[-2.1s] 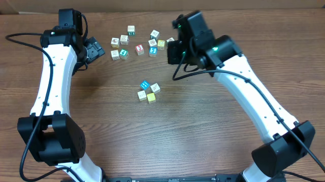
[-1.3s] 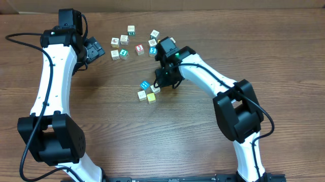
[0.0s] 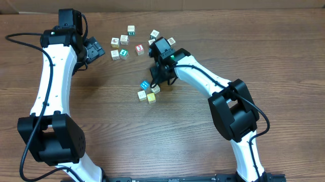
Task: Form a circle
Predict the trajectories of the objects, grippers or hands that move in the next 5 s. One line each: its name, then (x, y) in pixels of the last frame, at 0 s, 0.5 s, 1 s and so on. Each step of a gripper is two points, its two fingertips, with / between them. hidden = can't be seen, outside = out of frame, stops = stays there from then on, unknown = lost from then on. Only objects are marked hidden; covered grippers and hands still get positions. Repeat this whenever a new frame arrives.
robot's right gripper: (159, 76)/(159, 76) (146, 34)/(146, 34) (137, 62)/(137, 62) (139, 76)/(139, 76) (142, 80)/(142, 80) (144, 81)/(144, 81) (141, 77)/(141, 77) (138, 89)/(138, 89) (134, 97)/(134, 97) (136, 96)/(136, 96) (151, 76)/(154, 76)

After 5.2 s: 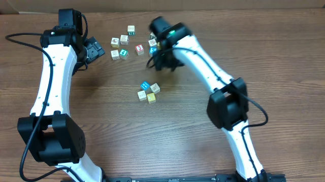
robot's left gripper: (77, 67)/(98, 52) (77, 67)/(98, 52) (77, 67)/(98, 52) (77, 67)/(98, 52) (77, 67)/(98, 52) (77, 67)/(98, 52) (77, 67)/(98, 52) (77, 67)/(98, 52) (84, 83)/(105, 68) (94, 74)/(115, 61) (72, 45)/(101, 40)
robot's right gripper: (161, 66)/(180, 64) (188, 52)/(211, 54) (192, 50)/(215, 53) stops

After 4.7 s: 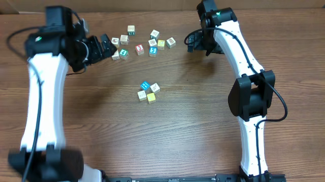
robot's left gripper: (91, 58)/(114, 48) (66, 48)/(98, 45) (60, 54)/(95, 53) (60, 56)/(95, 55) (52, 79)/(91, 82) (40, 114)/(83, 114) (43, 111)/(84, 109) (44, 109)/(84, 107) (47, 132)/(87, 131) (41, 135)/(82, 134) (45, 109)/(83, 110)

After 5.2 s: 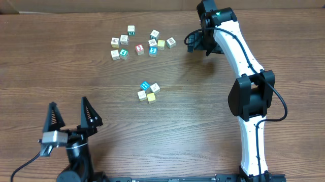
robot's left gripper: (55, 105)/(84, 101) (69, 110)/(94, 102) (71, 111)/(98, 104) stops
robot's right gripper: (192, 50)/(215, 53) (192, 50)/(215, 53) (192, 50)/(215, 53) (192, 50)/(215, 53) (187, 49)/(210, 51) (182, 26)/(211, 28) (198, 19)/(228, 18) (204, 55)/(230, 51) (207, 99)/(227, 95) (209, 110)/(229, 106) (211, 112)/(231, 107)

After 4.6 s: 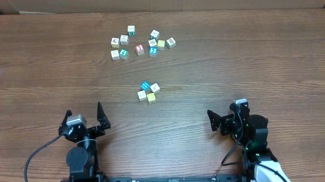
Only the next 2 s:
robot's right gripper: (209, 112)/(229, 107) (211, 112)/(232, 107) (215, 109)/(238, 102) (218, 108)/(241, 100) (218, 108)/(241, 100)

